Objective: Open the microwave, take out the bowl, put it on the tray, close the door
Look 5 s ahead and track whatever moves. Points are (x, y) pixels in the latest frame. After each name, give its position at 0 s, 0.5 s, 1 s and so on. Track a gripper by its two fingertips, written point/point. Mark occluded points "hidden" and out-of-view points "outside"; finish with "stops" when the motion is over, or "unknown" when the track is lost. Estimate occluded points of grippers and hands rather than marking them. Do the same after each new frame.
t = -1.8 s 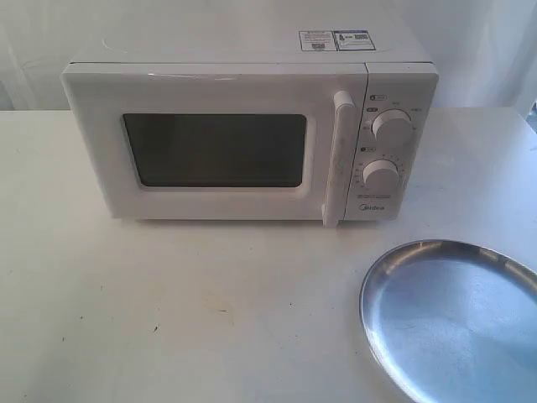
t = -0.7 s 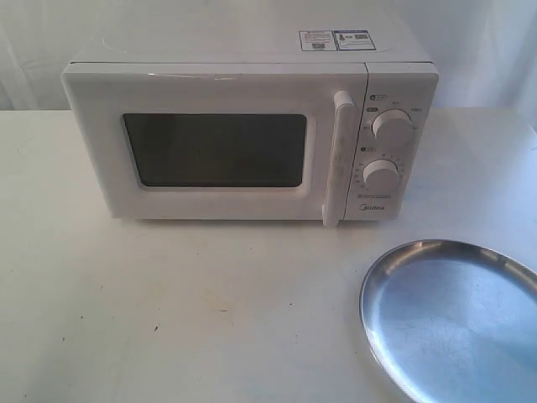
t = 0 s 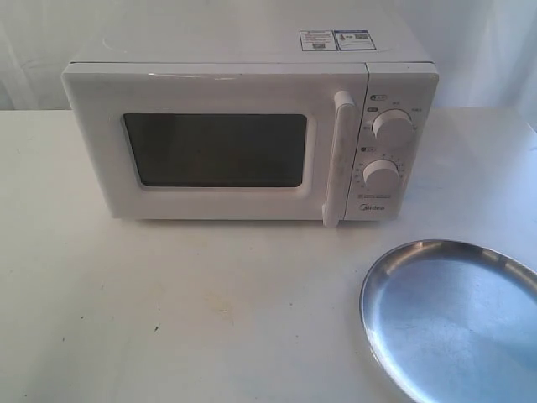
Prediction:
robot's right gripper: outside (361, 116)/(361, 116) (350, 166)/(350, 166) (357, 161)/(357, 161) (351, 163)/(351, 163) (353, 173)/(353, 173) (365, 187)/(369, 184) (336, 166)/(361, 145) (336, 178)/(352, 164) (331, 167)/(338, 159) (325, 173)/(332, 165)

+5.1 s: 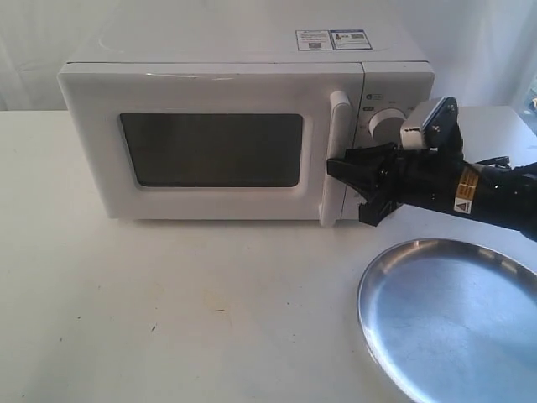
white microwave door: (218, 142) (218, 142) (215, 169) (208, 185) (122, 248) (65, 249) stops
cream ceramic bowl: hidden hidden hidden hidden (219, 144) (219, 144) (219, 144) hidden (230, 132) (310, 200) (441, 288)
robot's right gripper: (322, 174)/(329, 166) (323, 178)/(330, 168) (297, 235)/(300, 220) (291, 261)/(293, 245) (303, 304)/(303, 304) (277, 194)/(277, 194) (236, 146)/(237, 145) (192, 175)/(209, 142) (210, 164)/(212, 161) (241, 236)/(244, 232) (422, 335)/(426, 332)

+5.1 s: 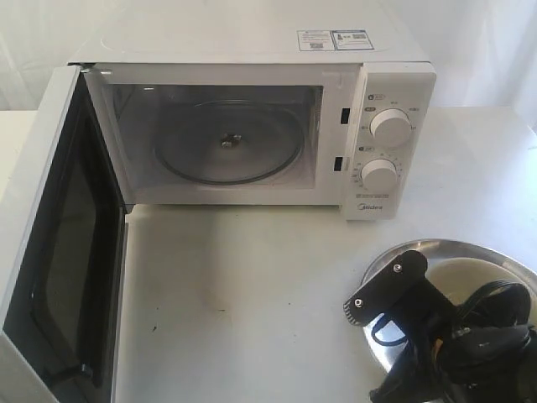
white microwave door: (65, 249) (65, 249) (65, 249) (65, 249) (66, 249) (68, 249) (70, 249) (160, 185) (220, 142) stops
cream ceramic bowl: (470, 306) (482, 317) (482, 322) (482, 323) hidden hidden (482, 323) (482, 323) (482, 323) hidden hidden
robot's right gripper: (422, 332)/(426, 329) (432, 341)/(436, 338) (416, 339)/(439, 324) (352, 319)/(387, 300) (282, 174)/(283, 174) (79, 94)/(79, 94) outside (227, 53)/(227, 53) (271, 68)/(271, 68) (11, 216)/(11, 216) (4, 267)/(4, 266)

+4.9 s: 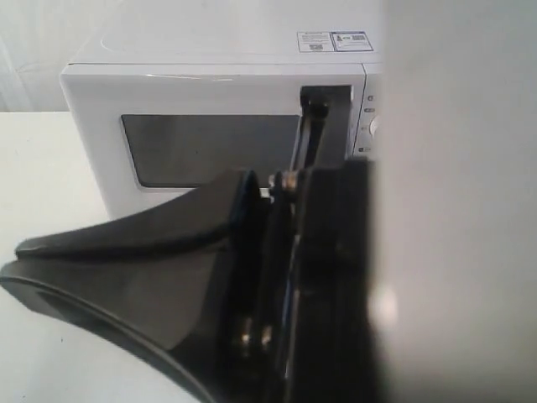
robot's right gripper: outside (273, 132)/(273, 131) outside outside outside outside outside stops

